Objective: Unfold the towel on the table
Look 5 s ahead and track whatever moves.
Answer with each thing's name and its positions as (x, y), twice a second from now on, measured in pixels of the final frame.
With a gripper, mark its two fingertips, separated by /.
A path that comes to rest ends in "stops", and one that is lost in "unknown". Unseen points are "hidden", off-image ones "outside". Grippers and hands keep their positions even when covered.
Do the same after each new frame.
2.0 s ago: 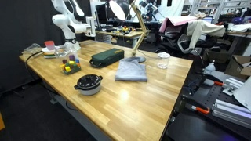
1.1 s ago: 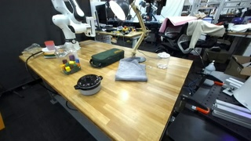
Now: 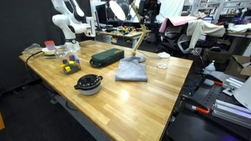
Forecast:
gripper: (151, 23)/(142, 24) (149, 37)/(141, 42) (149, 37)/(140, 41) (147, 51)/(138, 55) (142, 53)/(134, 57) (141, 53)/(133, 57) (140, 53)/(132, 58) (137, 54)/(130, 60) (138, 56)/(131, 62) (140, 57)/(132, 62) (138, 61)/(132, 63)

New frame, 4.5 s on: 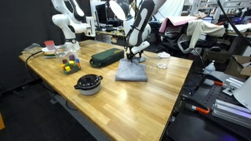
grey towel: (131, 70) (131, 70) (131, 70) (131, 70) (132, 70) (131, 72) (132, 72) (132, 73) (132, 75) (131, 77) (131, 79)
gripper: (140, 57)/(132, 62) (137, 61)/(132, 63) (136, 62)/(135, 62) (132, 60)/(132, 60) (136, 57)/(136, 57) (144, 65)/(144, 65) (133, 62)/(133, 62) (129, 63)/(128, 64) (129, 68)/(129, 69) (129, 70)/(129, 70) (126, 72)/(125, 73)

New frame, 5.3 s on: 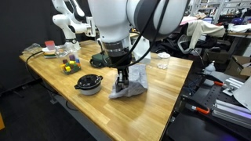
grey towel: (130, 81) (130, 82) (129, 84) (130, 84) (131, 85) (131, 86) (130, 87) (131, 88) (132, 90) (132, 92) (132, 93)
gripper: (126, 83)/(126, 84) (130, 88)/(130, 89) (128, 95)/(128, 96) (135, 96)/(136, 96) (137, 89)/(137, 89) (136, 88)/(136, 89) (134, 96)/(135, 97) (136, 98)/(136, 98) (133, 96)/(138, 101) (130, 95)/(143, 106) (130, 90)/(144, 103)

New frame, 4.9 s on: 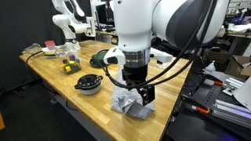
gripper: (130, 90)/(144, 103) (130, 90)/(144, 103) (130, 90)/(144, 103) (128, 89)/(141, 102) (121, 83)/(126, 98) (127, 89)/(123, 104) (127, 90)/(122, 105) (125, 88)/(119, 102) (128, 91)/(120, 104) (128, 91)/(119, 104) (128, 89)/(115, 99)

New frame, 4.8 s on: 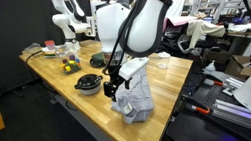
gripper: (126, 89)/(115, 100) (131, 93)/(117, 103) (131, 95)/(117, 103) (131, 95)/(118, 102) (128, 96)/(116, 103) (126, 95)/(113, 101) (127, 95)/(114, 101) (129, 93)/(116, 99) (127, 94)/(118, 98) (123, 97)/(123, 97) (122, 97)/(122, 97)

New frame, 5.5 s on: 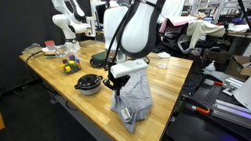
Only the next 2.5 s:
grey towel: (132, 96) (133, 100) (137, 101) (138, 101) (138, 102) (136, 104)
gripper: (117, 94)/(117, 94) (114, 104)/(114, 104) (126, 122)/(126, 123) (142, 119)/(145, 128) (134, 117)/(141, 133) (120, 123)/(127, 139)

